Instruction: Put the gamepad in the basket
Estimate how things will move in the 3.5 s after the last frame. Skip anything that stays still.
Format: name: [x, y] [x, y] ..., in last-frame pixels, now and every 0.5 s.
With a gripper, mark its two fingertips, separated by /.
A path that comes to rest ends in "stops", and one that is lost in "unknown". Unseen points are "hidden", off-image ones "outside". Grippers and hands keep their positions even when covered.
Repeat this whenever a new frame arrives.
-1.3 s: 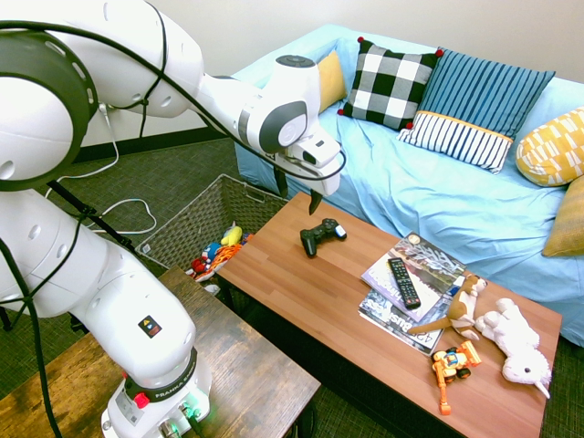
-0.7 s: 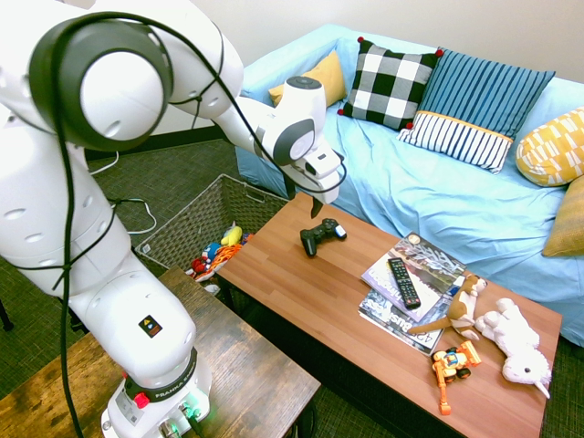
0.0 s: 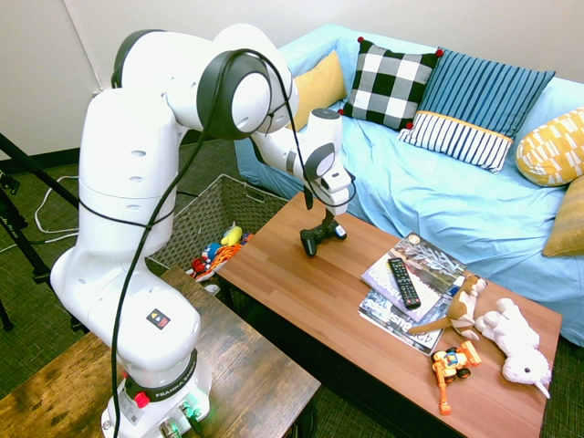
black gamepad: [323, 235] [323, 235] [323, 235] [321, 234] [320, 234] [297, 201] [253, 195] [230, 214]
robot gripper: [309, 210]/[327, 229] [314, 217]/[330, 235] [317, 223]/[331, 239] [317, 225]/[329, 239] [317, 227]/[327, 238] [293, 196]/[305, 206] [248, 191]/[262, 199] [224, 211]/[239, 216]

